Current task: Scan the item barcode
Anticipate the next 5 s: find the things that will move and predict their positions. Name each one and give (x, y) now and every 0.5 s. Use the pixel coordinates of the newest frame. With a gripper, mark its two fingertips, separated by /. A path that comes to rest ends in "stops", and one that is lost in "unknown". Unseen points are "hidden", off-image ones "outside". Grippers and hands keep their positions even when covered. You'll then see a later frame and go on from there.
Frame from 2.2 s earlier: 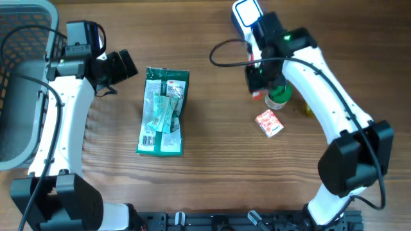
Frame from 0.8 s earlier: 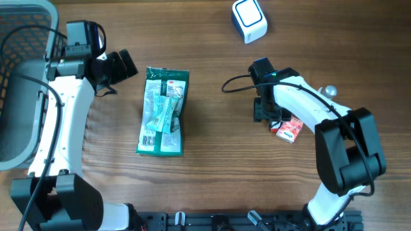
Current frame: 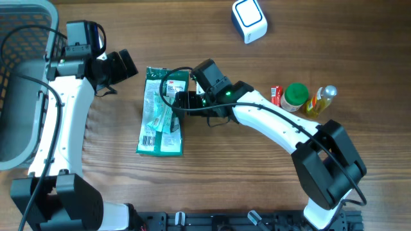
light teal wipes packet: (163, 114) (163, 114) (163, 114) (163, 114) (163, 114) (163, 114) (163, 114) (166, 110) (176, 101) (188, 105) (195, 105)
robot's left gripper: (102, 80)/(132, 67) (103, 80)/(132, 67) (132, 100)/(132, 100) (142, 111)/(147, 109) (148, 120)/(155, 118) (148, 121)/(157, 118) (152, 119)/(161, 117) (158, 123)/(158, 123) (172, 108)/(172, 108) (182, 112)/(182, 112) (166, 117)/(170, 116)
robot's right gripper: (177, 107)/(202, 109) (183, 110)/(209, 112) (184, 110)/(210, 112) (184, 110)/(210, 112) (184, 110)/(210, 112) (184, 110)/(210, 112) (184, 111)/(211, 112) (184, 109)/(210, 111) (190, 92)/(205, 98) (191, 96)/(192, 97) (200, 100)/(200, 100)

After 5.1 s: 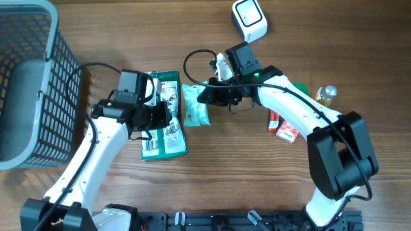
light teal wipes packet: (196, 105) (210, 104) (214, 104) (213, 104) (212, 104) (212, 104) (213, 104) stops
robot's left gripper: (165, 117)/(168, 117) (167, 119)/(170, 118) (193, 111)/(193, 111) (201, 118)/(201, 118) (195, 99)/(195, 99) (204, 99)/(204, 99) (205, 102)/(205, 102) (202, 89)/(202, 89) (207, 110)/(207, 110) (205, 111)/(205, 111) (170, 84)/(170, 84)
robot's right gripper: (202, 100)/(203, 100) (199, 100)/(220, 103) (220, 90)/(220, 90) (221, 102)/(221, 102) (218, 101)/(219, 101) (218, 99)/(218, 99) (218, 118)/(218, 118) (217, 103)/(226, 105) (226, 95)/(239, 99) (224, 101)/(225, 102) (223, 95)/(224, 95)

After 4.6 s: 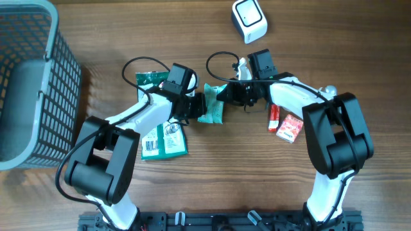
light teal wipes packet: (213, 103) (216, 103) (218, 105) (223, 91) (239, 40) (248, 7) (256, 4) (256, 9) (262, 32) (254, 112) (261, 108)
green and white glove package: (162, 116) (162, 116) (165, 110) (167, 107) stops
robot's left gripper: (204, 111)/(204, 111) (157, 95)/(157, 95) (155, 119)/(155, 119) (160, 110)/(160, 110) (114, 67)/(144, 55) stops
robot's right gripper: (223, 101)/(224, 101) (224, 97)/(225, 97) (225, 99)/(226, 99) (228, 97)/(230, 97) (244, 26)/(246, 25) (259, 4)/(260, 3) (253, 1)/outside (247, 18)/(248, 17) (258, 36)/(259, 36) (251, 103)/(263, 100) (216, 99)/(233, 99)

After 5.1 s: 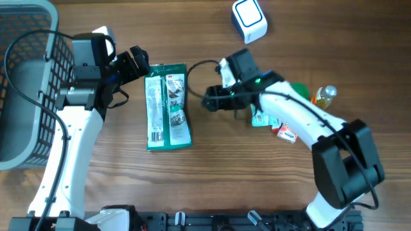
green and white glove package: (168, 107) (168, 107) (168, 107) (180, 110) (187, 112) (188, 111) (188, 111) (192, 106) (209, 78) (223, 52) (234, 28)
robot's left gripper: (114, 67)/(144, 56) (119, 76)/(142, 67) (148, 106)/(148, 106) (170, 115)/(172, 115) (172, 114)/(173, 114) (158, 99)/(161, 99) (128, 97)/(149, 91) (124, 99)/(153, 90) stops
robot's right gripper: (205, 103)/(222, 103) (187, 116)/(204, 114) (188, 114)/(204, 112) (189, 122)/(205, 122) (191, 125)/(196, 126) (195, 125)/(195, 125) (196, 125)/(196, 125) (196, 126)/(197, 126) (207, 100)/(207, 100) (227, 59)/(227, 58) (238, 34)/(238, 33)

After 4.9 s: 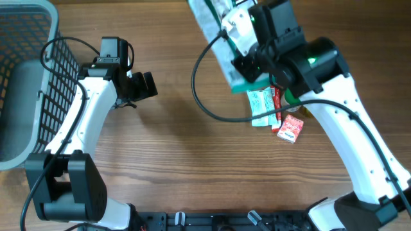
green and white glove package: (229, 33) (254, 8) (250, 3) (248, 3) (246, 6) (242, 20) (236, 39) (231, 59) (229, 80) (226, 100) (226, 100)
robot's right gripper: (235, 45)/(235, 44) (240, 14)/(240, 14) outside outside (240, 15)/(240, 15) (237, 22)/(237, 22) (246, 6)/(247, 6) (238, 97)/(238, 97) (241, 107)/(248, 107) (228, 99)/(256, 98) (221, 84)/(249, 83)

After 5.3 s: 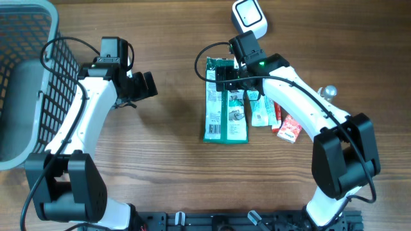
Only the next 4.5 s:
robot's right gripper: (221, 83)/(249, 82) (222, 82)/(249, 81) (260, 34)/(304, 32) (343, 108)/(403, 111) (340, 106)/(398, 103) (304, 108)/(351, 100) (287, 113)/(324, 108) (283, 120)/(317, 115) stops

